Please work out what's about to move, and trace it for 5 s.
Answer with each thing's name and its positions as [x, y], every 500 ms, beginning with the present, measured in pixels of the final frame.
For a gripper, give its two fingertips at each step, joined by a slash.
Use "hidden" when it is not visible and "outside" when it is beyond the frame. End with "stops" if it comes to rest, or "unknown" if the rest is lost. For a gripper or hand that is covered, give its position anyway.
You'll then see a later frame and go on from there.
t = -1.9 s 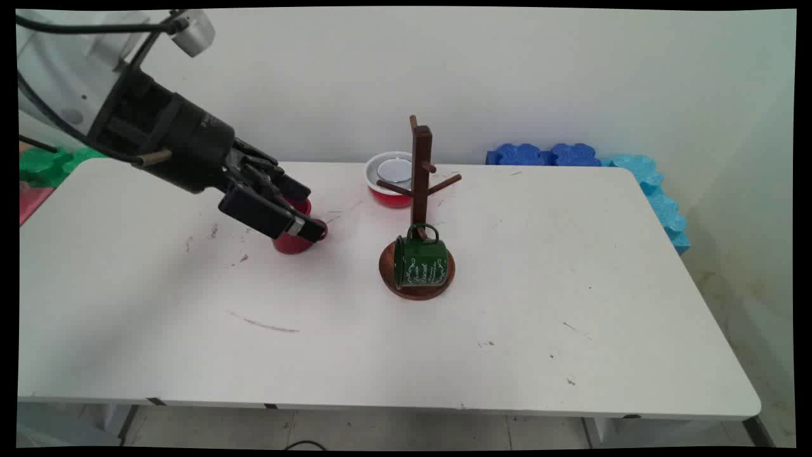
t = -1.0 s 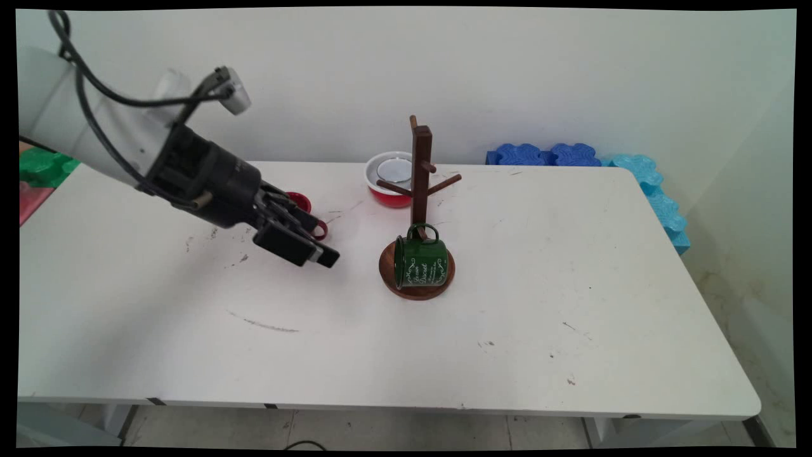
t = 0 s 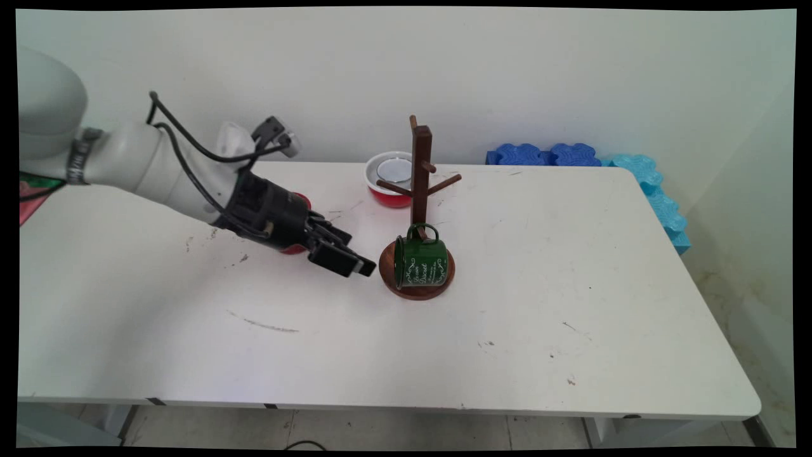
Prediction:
black robot gripper: [373, 270]/[350, 239] [389, 280]/[366, 249] [404, 287]/[382, 258] [417, 290]/[396, 262] [427, 291]/[407, 264] [431, 285]/[414, 266] [428, 278]/[420, 269] [428, 276]/[422, 268] [428, 279]/[422, 272] [427, 285]/[420, 277] [428, 290]/[422, 282]

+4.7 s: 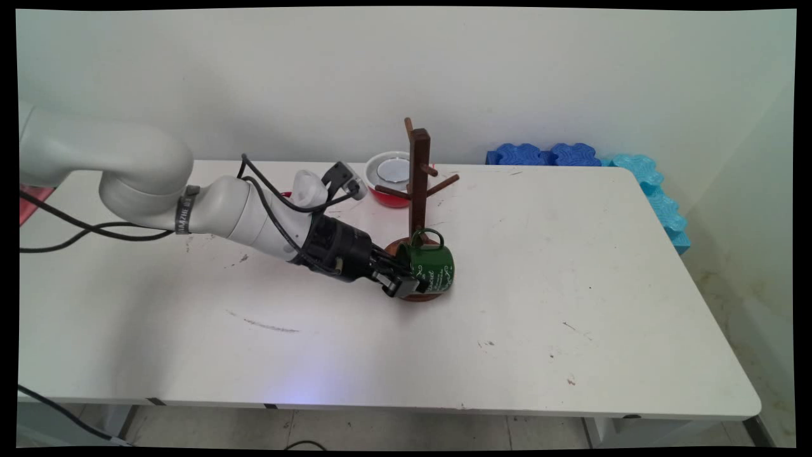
green mug: [425, 265] [429, 270] [433, 275] [435, 282] [433, 289] [431, 292] [430, 292] [425, 290] [410, 286] [383, 281] [348, 275]
black robot gripper: [426, 287]/[420, 279] [429, 292]/[423, 284] [432, 298]/[425, 289] [432, 305]/[426, 296] [430, 312]/[424, 303] [426, 316]/[420, 307] [424, 316]/[418, 307] [419, 315]/[414, 306] [402, 311]/[397, 302] [371, 305]/[368, 296] [332, 296]/[331, 288]

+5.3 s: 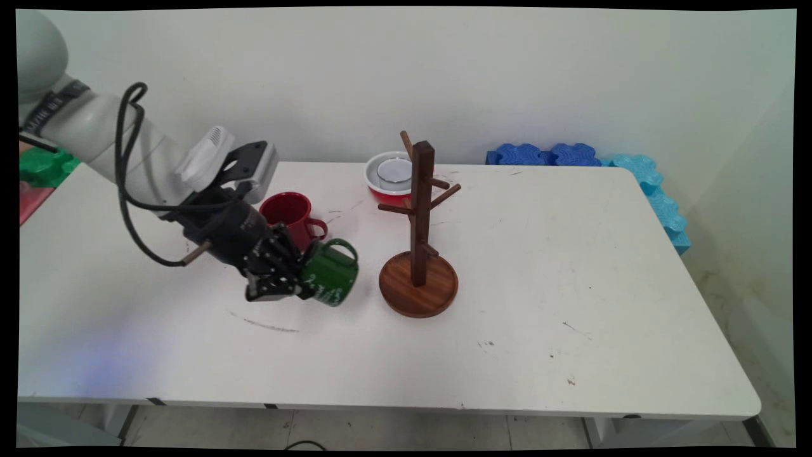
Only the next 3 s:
green mug: [329, 273] [302, 270] [275, 267] [259, 266] [252, 263] [246, 265] [241, 267]
black robot gripper: [312, 292]/[312, 283] [284, 288]/[285, 280] [255, 284]/[258, 276] [238, 281]/[242, 273] [232, 279]/[236, 271] [226, 285]/[238, 267] [220, 293]/[241, 262]

